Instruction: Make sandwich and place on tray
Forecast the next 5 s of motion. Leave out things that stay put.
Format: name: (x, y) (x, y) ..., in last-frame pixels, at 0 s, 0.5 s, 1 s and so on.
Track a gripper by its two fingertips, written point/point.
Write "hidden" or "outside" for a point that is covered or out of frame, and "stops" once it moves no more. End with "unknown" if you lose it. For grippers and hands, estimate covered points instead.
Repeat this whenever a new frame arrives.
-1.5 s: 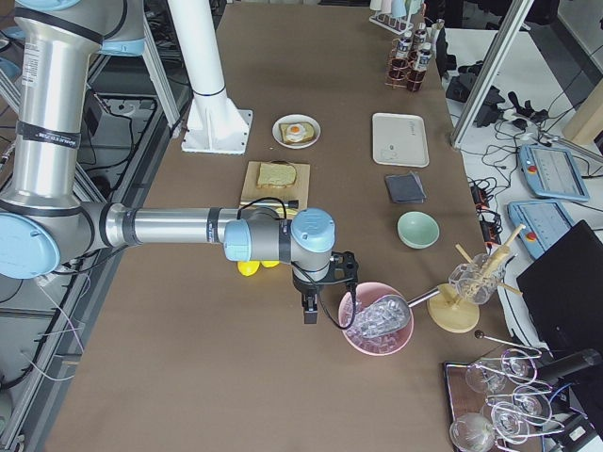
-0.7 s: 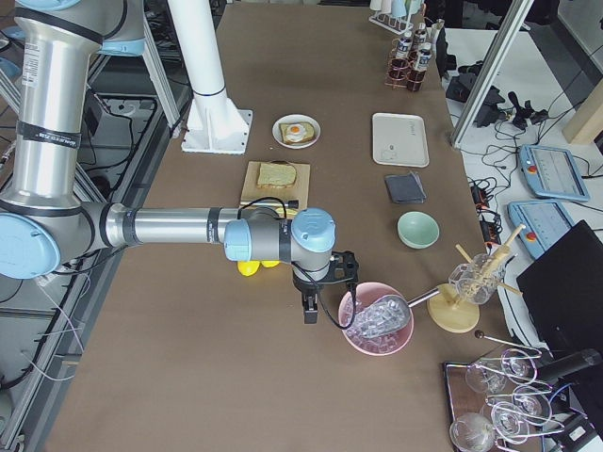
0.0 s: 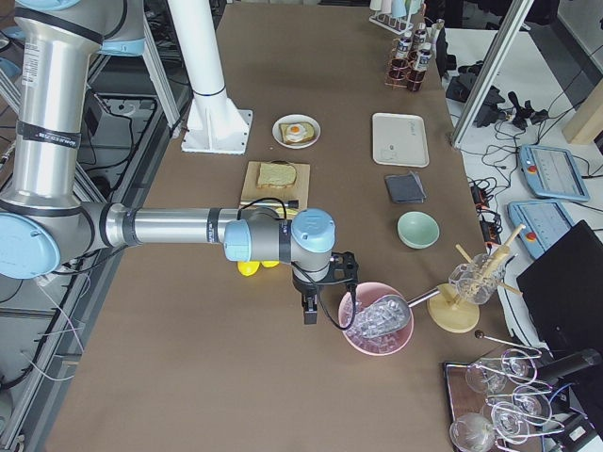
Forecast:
robot's right gripper: (306, 286)/(309, 318) (306, 285)/(309, 317) (306, 285)/(309, 317) (309, 276)/(311, 307) (311, 233)/(310, 260) (305, 192)/(299, 216) (290, 173)/(284, 194) (282, 168)/(277, 187) (277, 171)/(272, 189) (274, 174)/(270, 189) (272, 177)/(269, 189)

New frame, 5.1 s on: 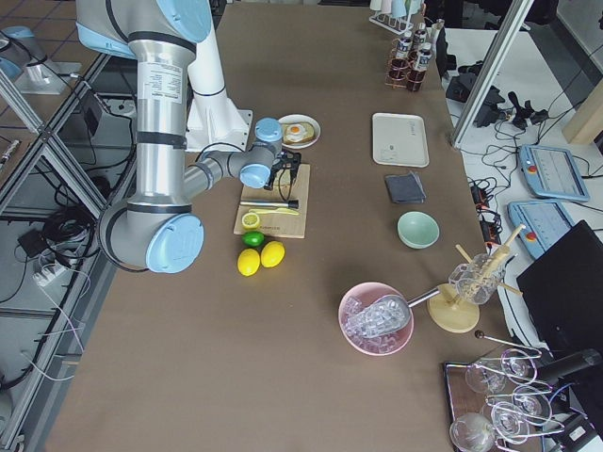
plain bread slice: (276, 174) hidden hidden hidden hidden hidden hidden hidden hidden (296, 125) (296, 125)
robot's left gripper: outside outside outside outside outside outside outside outside outside (325, 28)/(324, 34) (316, 66)/(315, 73)
robot's right gripper: (272, 177)/(269, 189) (270, 181)/(270, 183) (273, 169)/(273, 171) (278, 151)/(278, 152) (288, 131)/(288, 132) (292, 128)/(292, 129) (292, 131)/(291, 132) (290, 129)/(289, 133) (300, 121)/(297, 141) (321, 134)/(317, 157) (327, 173)/(324, 197)

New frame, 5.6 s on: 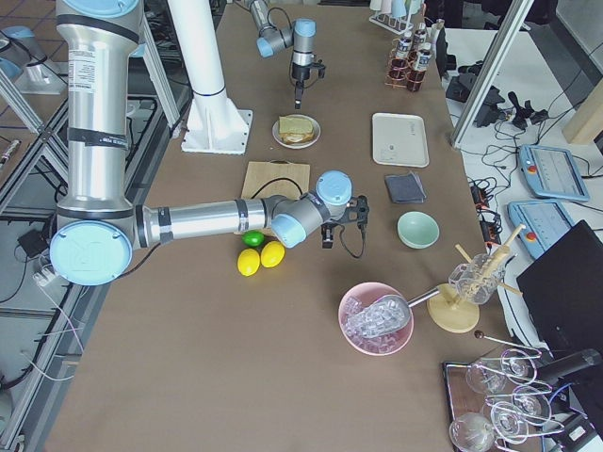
plain bread slice: (296, 125) (296, 124) (297, 123) (307, 122) (337, 121) (368, 119) (384, 121) (392, 125) (398, 128) stops
round white plate: (296, 131) (297, 130) (299, 129) (310, 128) (340, 126) (371, 124) (386, 126) (394, 130) (399, 133) stops
bread slice with fried egg: (297, 132) (298, 131) (299, 130) (310, 129) (340, 128) (371, 126) (387, 128) (395, 132) (400, 135) stops
robot's left gripper: (297, 106)/(296, 113) (295, 115)/(294, 120) (293, 119)/(293, 119) (305, 114)/(305, 114) (337, 109)/(337, 109) (371, 109)/(371, 109) (387, 115)/(387, 115) (392, 117)/(392, 117) (392, 117)/(393, 119) (395, 107)/(398, 113) (381, 76)/(382, 82)
robot's right gripper: (324, 218)/(324, 245) (320, 230)/(320, 258) (319, 230)/(320, 258) (319, 234)/(320, 262) (324, 245)/(328, 274) (325, 252)/(330, 282) stops

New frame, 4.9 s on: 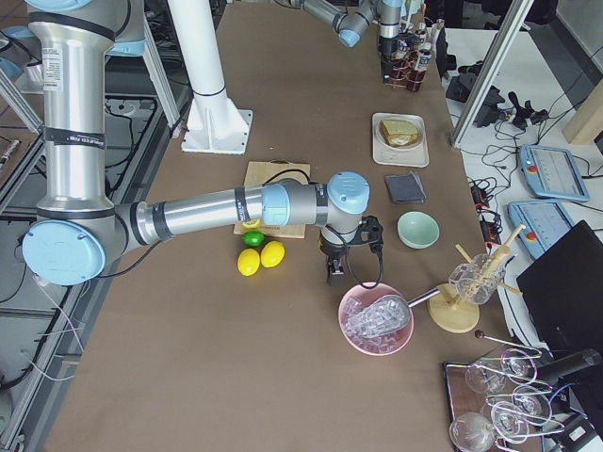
robot's left gripper: (384, 83)/(386, 89) (366, 40)/(365, 48) (348, 6)/(342, 15) outside/(325, 0) outside outside outside outside outside outside outside
robot's right gripper: (325, 251)/(330, 280) (325, 251)/(330, 281) (325, 252)/(330, 282) (325, 255)/(330, 284) (324, 258)/(329, 287) (323, 259)/(328, 288) (322, 261)/(327, 291) (320, 264)/(325, 294) (313, 271)/(318, 302) (299, 284)/(302, 316) (296, 286)/(299, 318)

